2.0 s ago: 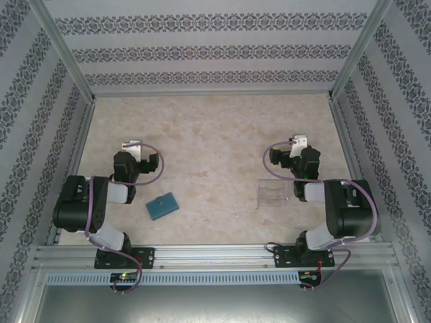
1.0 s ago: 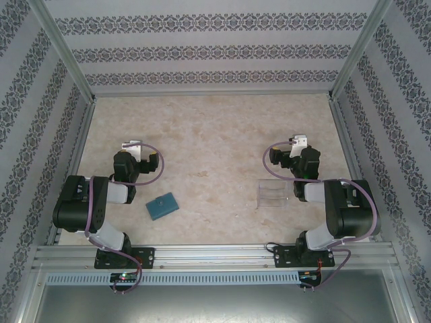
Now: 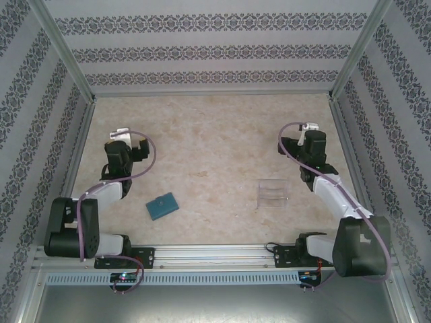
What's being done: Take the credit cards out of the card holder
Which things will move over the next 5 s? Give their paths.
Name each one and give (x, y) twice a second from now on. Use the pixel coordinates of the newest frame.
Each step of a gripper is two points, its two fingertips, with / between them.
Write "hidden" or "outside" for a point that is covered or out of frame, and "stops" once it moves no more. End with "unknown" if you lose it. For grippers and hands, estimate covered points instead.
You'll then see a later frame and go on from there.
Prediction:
clear acrylic card stand: (272, 193) (272, 193) (272, 193) (272, 193) (272, 192) (269, 189) (255, 182) (222, 156) (216, 149) stops
robot's left gripper: (120, 139)/(144, 137) (123, 137)/(146, 131) (122, 151)/(146, 147) (122, 152)/(146, 148) (122, 152)/(146, 149) (122, 152)/(146, 149) (122, 152)/(146, 149) (122, 153)/(146, 150) stops
robot's right gripper: (282, 140)/(303, 142) (283, 167)/(294, 171) (284, 181)/(291, 184) (282, 185)/(287, 187) (282, 185)/(285, 186) (282, 185)/(283, 185) (269, 176)/(269, 176) (230, 147)/(231, 147) (226, 142)/(227, 142) stops

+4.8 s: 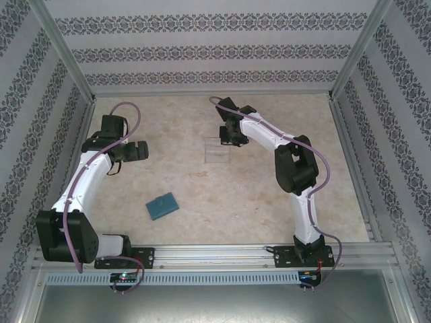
teal card holder: (162, 206) (162, 206) (164, 207) (169, 209) (174, 207) (180, 204) (199, 194) (207, 191) stops
robot's left gripper: (120, 153)/(145, 150) (134, 161)/(158, 159) (153, 196)/(176, 194) (162, 207)/(184, 203) (162, 213)/(186, 213) (172, 210)/(190, 210) (197, 196)/(213, 196) (202, 194)/(220, 194) (202, 190)/(214, 189) (204, 192)/(213, 192) (205, 193)/(211, 193)
robot's right gripper: (226, 143)/(229, 144) (226, 137)/(230, 138) (224, 141)/(228, 142) (223, 141)/(228, 141) (223, 144)/(229, 145) (228, 147)/(234, 147) (242, 151)/(248, 152) (243, 158)/(250, 160) (228, 172)/(235, 175) (219, 179)/(226, 182) (215, 184)/(222, 187)

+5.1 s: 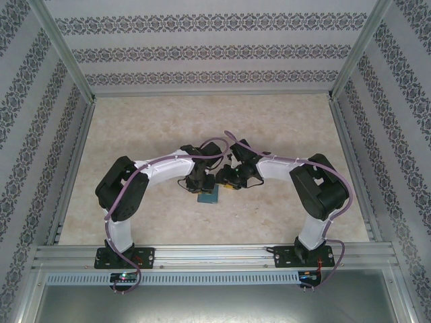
robot's left gripper: (205, 193)/(210, 194) (204, 191)/(211, 192) (206, 185)/(215, 186) (207, 187)/(211, 187) (211, 187)/(212, 187) (213, 186)/(213, 186) (205, 186)/(205, 186) (195, 186)/(204, 186) (204, 182)/(216, 181) (205, 187)/(212, 187) (203, 192)/(203, 192)
robot's right gripper: (215, 184)/(221, 187) (212, 182)/(218, 185) (219, 178)/(225, 182) (219, 178)/(225, 181) (215, 181)/(221, 184) (216, 183)/(218, 184) (219, 182)/(220, 183) (222, 181)/(231, 184) (224, 178)/(233, 181) (225, 177)/(235, 179) (221, 181)/(232, 183)

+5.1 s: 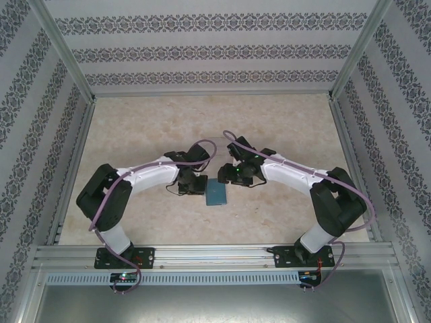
robot's left gripper: (203, 193)/(203, 193) (199, 195)/(199, 195) (202, 196)/(202, 196) (202, 196)/(202, 196) (202, 196)/(202, 196) (202, 197)/(202, 197) (201, 195)/(201, 195) (193, 185)/(197, 183) (211, 180)/(214, 179) (208, 190)/(210, 190) (206, 193)/(209, 192)
robot's right gripper: (219, 182)/(231, 183) (206, 182)/(225, 181) (203, 180)/(224, 180) (205, 183)/(225, 183) (208, 181)/(227, 180) (215, 178)/(225, 178) (222, 178)/(223, 178) (217, 178)/(218, 178) (218, 178)/(221, 178) (220, 184)/(232, 185) (232, 191)/(252, 189)

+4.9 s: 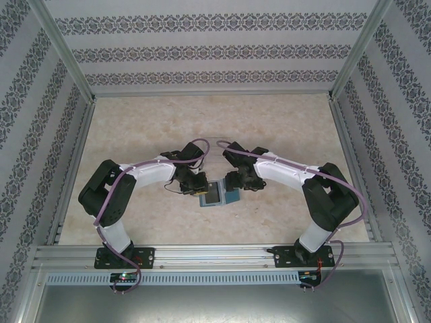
robot's right gripper: (230, 190)/(250, 188) (237, 195)/(253, 189) (229, 187)/(239, 186) (221, 178)/(226, 179) (222, 188)/(227, 189) (218, 187)/(220, 188) (213, 186)/(216, 188) (210, 187)/(216, 190) (212, 187)/(219, 190) (213, 185)/(220, 188) (216, 188)/(222, 191)

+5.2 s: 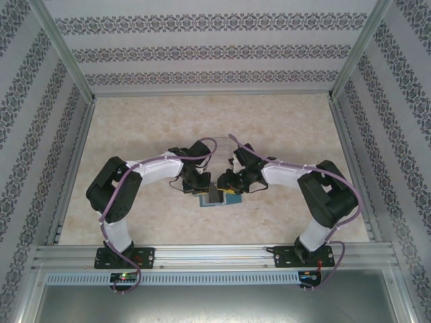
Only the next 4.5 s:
black credit card: (215, 192) (215, 192) (216, 192) (219, 192) (227, 192) (229, 191) (227, 191) (226, 190) (226, 190) (228, 184)
robot's left gripper: (208, 193)/(208, 193) (208, 193)/(208, 193) (208, 193)/(208, 193) (208, 193)/(208, 193) (208, 193)/(208, 193) (208, 193)/(208, 193) (208, 193)/(208, 193) (208, 193)/(208, 193) (208, 193)/(208, 193) (206, 184)/(207, 184)
robot's right gripper: (216, 189)/(222, 192) (218, 192)/(222, 194) (218, 192)/(220, 193) (223, 192)/(224, 192) (230, 191)/(232, 191) (231, 189)/(233, 189) (225, 190)/(228, 190) (225, 189)/(228, 189) (226, 189)/(227, 189) (228, 182)/(229, 182)

